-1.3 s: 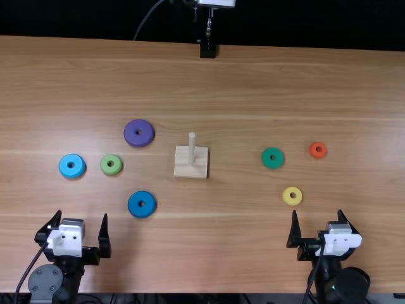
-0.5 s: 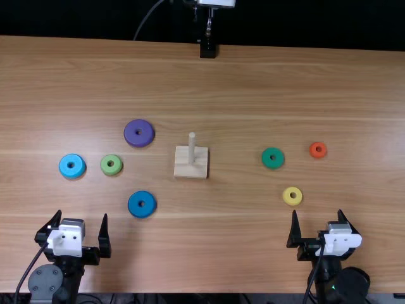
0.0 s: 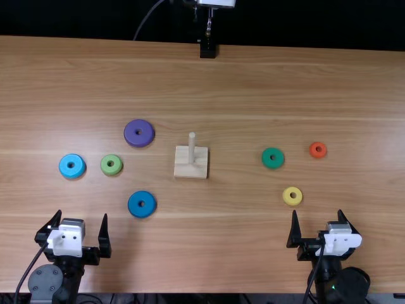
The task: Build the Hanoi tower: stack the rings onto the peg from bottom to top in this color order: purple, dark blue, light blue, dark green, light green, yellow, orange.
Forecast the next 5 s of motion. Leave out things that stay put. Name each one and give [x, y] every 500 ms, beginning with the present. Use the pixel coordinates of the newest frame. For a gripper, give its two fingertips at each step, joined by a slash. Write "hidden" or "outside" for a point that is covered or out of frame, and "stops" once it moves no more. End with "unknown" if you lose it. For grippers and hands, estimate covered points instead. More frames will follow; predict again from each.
robot's left gripper: [64, 212]/[107, 216] [71, 201]/[113, 208] [58, 153]/[109, 164] [93, 108]/[136, 118] [110, 105]/[146, 117] [121, 125]/[154, 136] [122, 128]/[155, 139] [122, 128]/[155, 139] [123, 129]/[155, 140] [125, 130]/[152, 139] [124, 124]/[152, 134]

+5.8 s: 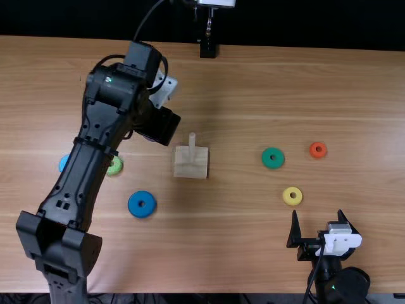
purple ring: hidden hidden hidden hidden hidden hidden hidden hidden [190, 141] [190, 153] [190, 160]
robot's left gripper: [138, 119]/[170, 133] [154, 120]/[187, 131] [167, 123]/[200, 136] [172, 125]/[205, 138] [173, 125]/[206, 138] [176, 126]/[208, 140] [175, 126]/[208, 140] [176, 127]/[208, 141] [176, 130]/[208, 143] [174, 132]/[209, 146] [170, 126]/[207, 141]

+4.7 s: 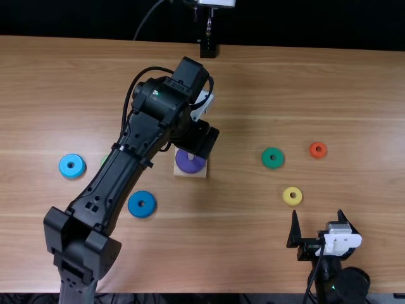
dark blue ring: [142, 204] [142, 204] [142, 204] [142, 204] [142, 204] hidden hidden hidden hidden [144, 161] [160, 137]
robot's left gripper: [173, 133]/[209, 148] [161, 118]/[200, 132] [109, 121]/[152, 130] [104, 186]/[143, 194] [123, 190]/[158, 201] [125, 196]/[159, 206] [127, 198]/[161, 208] [131, 200]/[157, 207] [119, 205]/[148, 211] [131, 150]/[162, 156] [144, 128]/[176, 132]

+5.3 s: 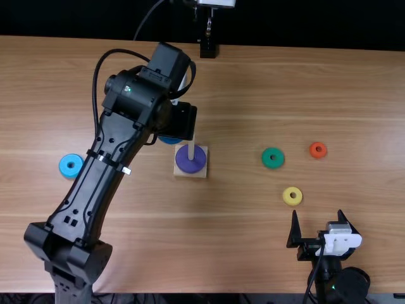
dark blue ring: [171, 130] [179, 131] [186, 133] [191, 134] [192, 135] [191, 142] [191, 150] [190, 157] stops
robot's left gripper: [156, 122]/[188, 126] [171, 124]/[203, 128] [172, 125]/[203, 129] [177, 126]/[208, 131] [178, 127]/[209, 131] [179, 128]/[209, 132] [176, 130]/[209, 134] [170, 126]/[209, 129] [115, 79]/[157, 81] [56, 136]/[94, 127] [55, 165]/[94, 162]

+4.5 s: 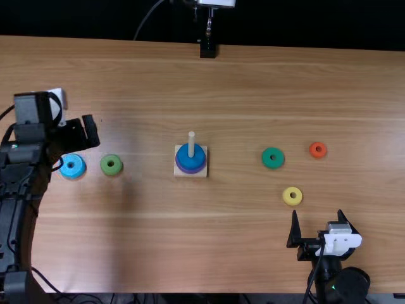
light blue ring: [72, 166] hidden hidden [72, 166] [72, 166] [72, 164] [68, 143] [117, 129] hidden hidden hidden
robot's left gripper: [58, 134]/[96, 125] [56, 164]/[94, 161] [52, 170]/[89, 167] [54, 168]/[91, 165] [55, 167]/[91, 164] [60, 166]/[85, 164] [55, 142]/[83, 140] [102, 127]/[131, 127] [153, 125]/[182, 125] [173, 121]/[201, 119] [176, 124]/[205, 123]

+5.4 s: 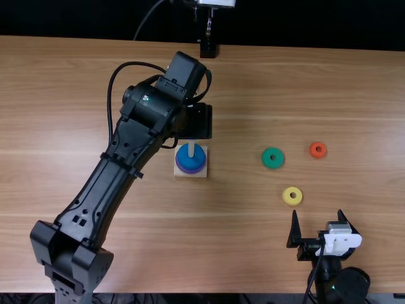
light blue ring: hidden [191, 133] [190, 135] [190, 150] [190, 154] stops
robot's left gripper: [180, 126]/[208, 125] [177, 133]/[206, 132] [177, 136]/[205, 135] [174, 151]/[208, 149] [163, 101]/[201, 97] [89, 118]/[127, 115] [64, 187]/[106, 186] [61, 203]/[104, 204] [60, 207]/[103, 208] [61, 213]/[103, 214] [61, 213]/[103, 214]

